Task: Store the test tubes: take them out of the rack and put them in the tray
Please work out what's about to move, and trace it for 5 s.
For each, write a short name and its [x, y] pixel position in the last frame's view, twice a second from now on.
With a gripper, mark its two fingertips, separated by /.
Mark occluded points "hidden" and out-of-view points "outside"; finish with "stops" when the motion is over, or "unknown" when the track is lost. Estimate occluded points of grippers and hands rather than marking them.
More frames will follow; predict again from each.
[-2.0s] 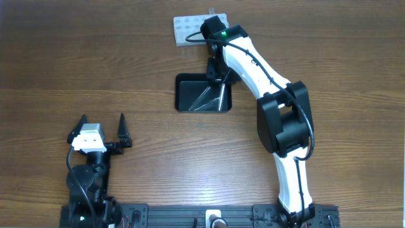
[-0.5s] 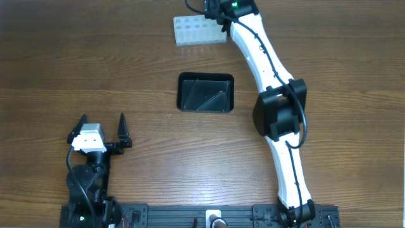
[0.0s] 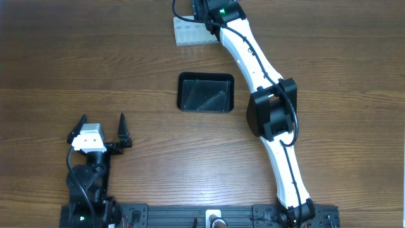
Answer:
clear test tube: hidden hidden hidden hidden hidden [219, 24] [219, 51] [220, 78] [220, 87] [220, 92] [221, 93]
right gripper: [204, 15]/[216, 15] [206, 16]/[215, 16] [209, 16]/[214, 16] [209, 16]/[214, 16] [213, 11]/[218, 11] [217, 15]/[222, 15] [217, 40]/[223, 40] [218, 65]/[223, 65] [218, 73]/[223, 73] [219, 78]/[224, 78] [220, 79]/[225, 79]

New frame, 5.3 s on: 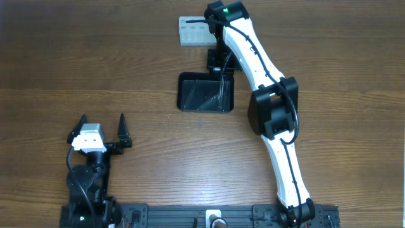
clear test tube: [211, 101] [207, 99] [194, 94] stops
right gripper: [220, 79]/[225, 79] [218, 79]/[226, 79] [216, 74]/[233, 75] [233, 56]/[264, 62] [277, 86]/[316, 91] [297, 90]/[345, 93] [298, 89]/[347, 93] [296, 100]/[340, 106] [292, 109]/[333, 116] [285, 112]/[325, 115] [277, 115]/[316, 114]

